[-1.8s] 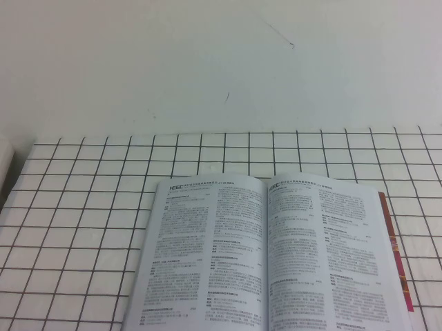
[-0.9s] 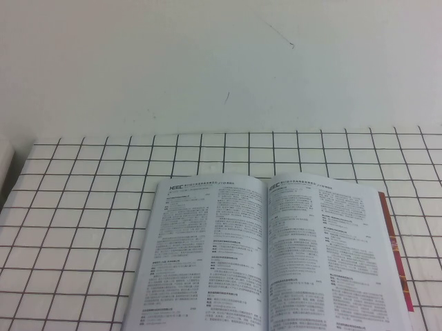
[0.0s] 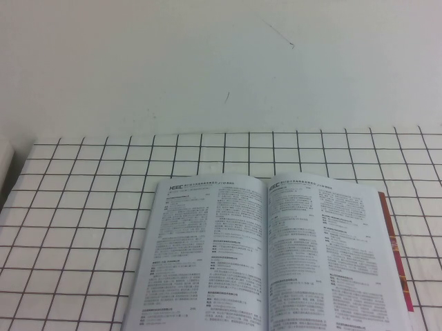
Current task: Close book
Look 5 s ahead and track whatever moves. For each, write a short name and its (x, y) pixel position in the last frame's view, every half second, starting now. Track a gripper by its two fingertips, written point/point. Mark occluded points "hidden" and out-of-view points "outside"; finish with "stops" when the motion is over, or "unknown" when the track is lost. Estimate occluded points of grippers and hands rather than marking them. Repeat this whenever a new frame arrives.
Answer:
white catalogue book: (268, 258) (268, 258) (268, 258) (268, 258) (268, 258) (268, 258) (268, 258) (269, 258) (271, 257) (271, 253) (279, 246)
left gripper: outside outside outside outside (69, 243)/(72, 252) (99, 237)/(101, 247) (126, 245)/(125, 258) (135, 248)/(135, 261) (140, 250)/(144, 262) (152, 234)/(155, 242) (200, 213)/(201, 219)
right gripper: outside outside outside outside (407, 209)/(408, 219) (341, 219)/(344, 228) (284, 243)/(289, 252) (276, 260)/(281, 268) (276, 263)/(281, 271) (277, 263)/(281, 271) (283, 253)/(287, 262)

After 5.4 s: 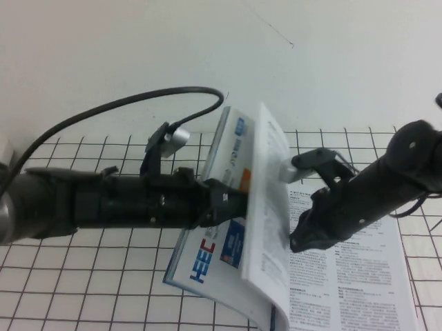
white catalogue book: (290, 241) (339, 258) (342, 263) stops
left gripper: (255, 202)/(256, 208) (245, 114)/(244, 122) (136, 144)/(136, 155) (33, 235)/(40, 244) (38, 259)/(46, 267) (40, 259)/(48, 265) (28, 266)/(37, 273) outside outside outside outside
right gripper: (290, 240)/(294, 249) (327, 176)/(331, 183) outside outside outside outside outside outside outside outside outside

